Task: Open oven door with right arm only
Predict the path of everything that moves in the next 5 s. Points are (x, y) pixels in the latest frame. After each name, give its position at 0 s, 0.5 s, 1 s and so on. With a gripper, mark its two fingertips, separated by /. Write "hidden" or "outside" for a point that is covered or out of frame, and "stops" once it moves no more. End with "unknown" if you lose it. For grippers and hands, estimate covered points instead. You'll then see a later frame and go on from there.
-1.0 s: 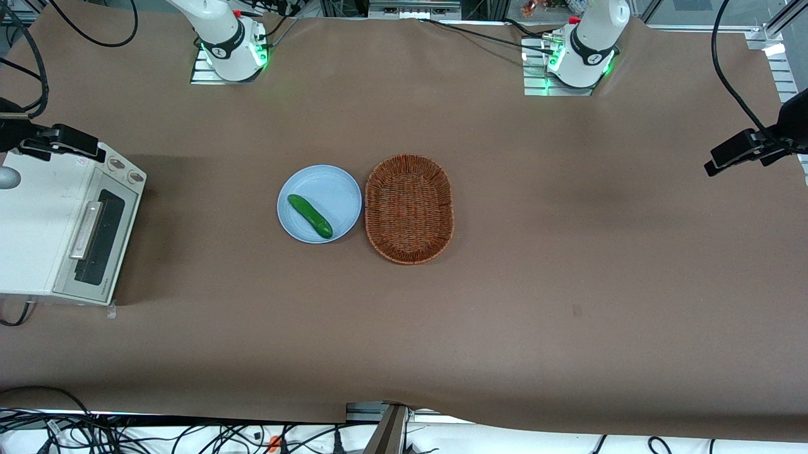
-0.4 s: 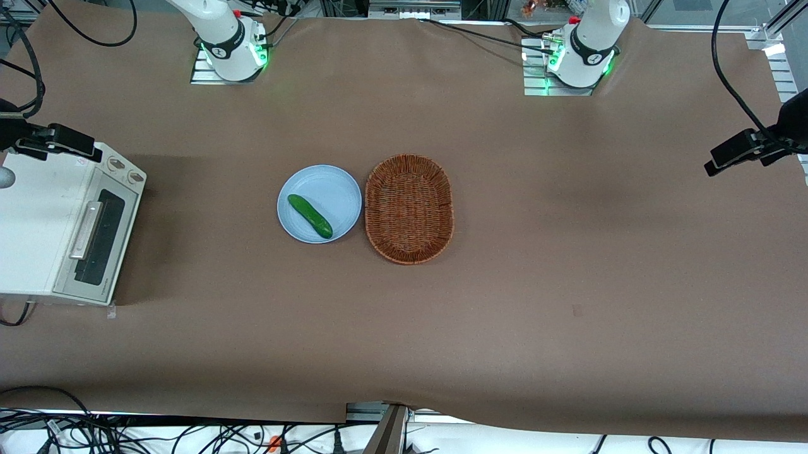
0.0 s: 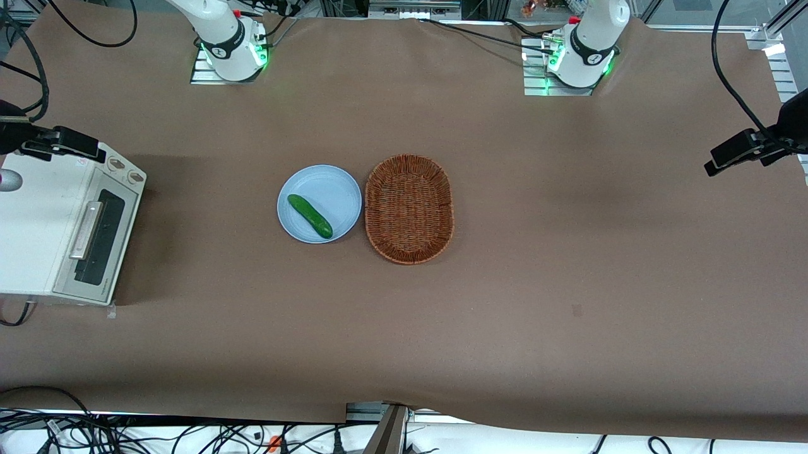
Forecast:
gripper: (53, 156)/(101, 158) (74, 161)/(120, 163) (99, 176)/(141, 177) (137, 200)/(148, 199) (137, 216)/(137, 216) (105, 222)/(105, 222) (84, 222)/(85, 222) (85, 222)/(85, 221) (85, 222)/(85, 222) (86, 223)/(87, 223) (97, 225)/(98, 225)

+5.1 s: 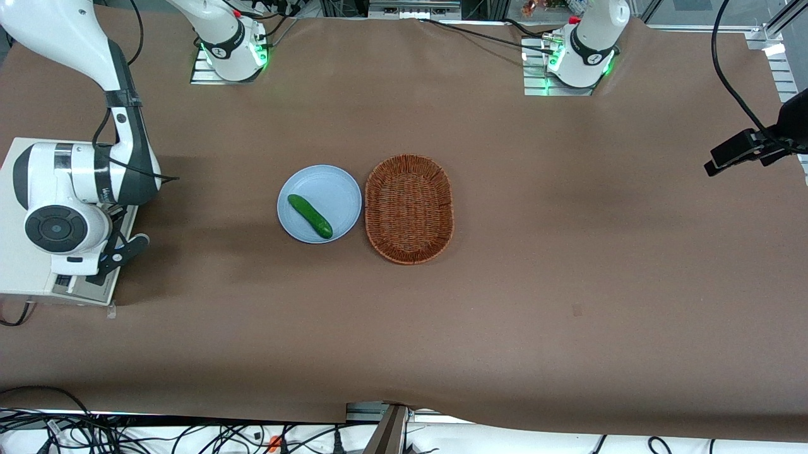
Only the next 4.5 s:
toaster oven door: (104, 236) (116, 237) (133, 241) (148, 246) (153, 249) stops
gripper: (101, 226)/(101, 226) (123, 231)/(124, 230) (160, 241)/(161, 240) (186, 250)/(186, 250) (191, 252)/(191, 252) (204, 246)/(204, 246) (198, 254)/(209, 251) (147, 255)/(183, 243) (105, 240)/(147, 227) (56, 210)/(103, 203)

